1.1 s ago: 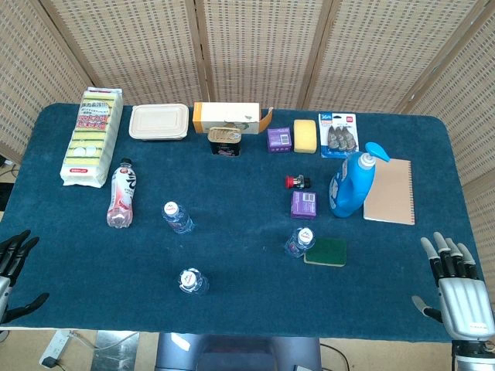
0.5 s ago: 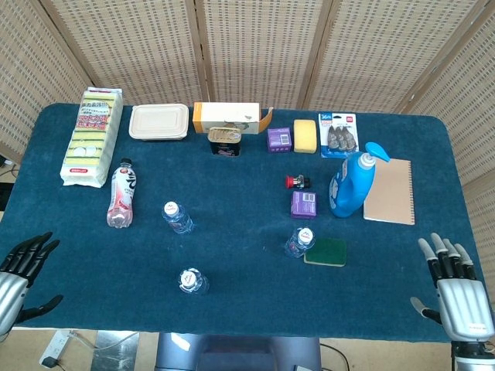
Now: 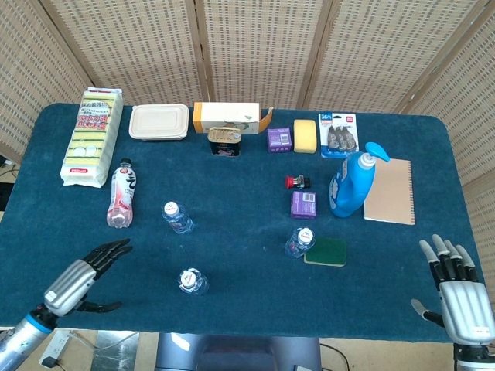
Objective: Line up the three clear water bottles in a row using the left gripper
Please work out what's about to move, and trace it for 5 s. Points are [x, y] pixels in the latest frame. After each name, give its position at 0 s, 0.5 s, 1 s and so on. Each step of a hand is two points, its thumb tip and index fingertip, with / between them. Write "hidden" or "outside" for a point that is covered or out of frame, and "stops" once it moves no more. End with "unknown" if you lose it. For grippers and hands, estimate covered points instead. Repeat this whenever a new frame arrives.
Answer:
clear water bottle with white cap: [193, 282] [193, 282] [193, 282] [196, 277] [214, 248] [237, 238] [252, 237] [255, 240] stops
left robot hand: [121, 304]/[131, 247] [170, 307]/[185, 250] [196, 301]/[210, 247] [203, 292]/[209, 269] [223, 262]/[227, 240] [244, 253]/[249, 231] [257, 253]/[263, 231] [260, 255]/[268, 225] [261, 258]/[272, 211] [244, 248]/[249, 188] [208, 231]/[203, 161]
right robot hand: [412, 301]/[422, 241] [415, 301]/[425, 241] [416, 301]/[428, 240] [418, 301]/[430, 241] [416, 301]/[428, 241] [416, 300]/[427, 239] [419, 297]/[431, 236] [419, 296]/[431, 236] [419, 297]/[432, 236] [416, 298]/[428, 238] [413, 300]/[422, 240]

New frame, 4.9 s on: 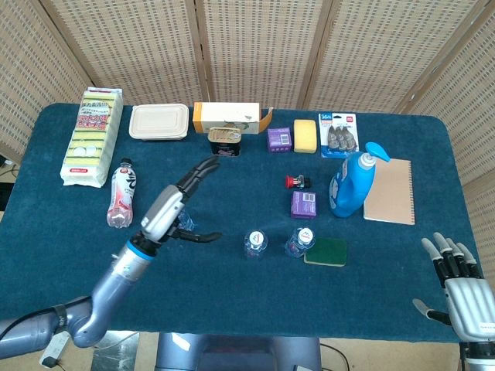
clear water bottle with white cap: [178, 218] [178, 218] [178, 218] [178, 218] [177, 222] [194, 239] [206, 246] [210, 247] stops
left robot hand: [221, 235]/[219, 163] [157, 217]/[140, 151] [169, 230]/[160, 176] [186, 234]/[181, 186] [189, 234]/[189, 211] [206, 251]/[207, 232] [215, 260]/[217, 240] [220, 261]/[221, 239] [223, 260]/[224, 237] [224, 258]/[225, 236] [222, 261]/[233, 226]
right robot hand: [414, 300]/[424, 240] [409, 302]/[417, 242] stops

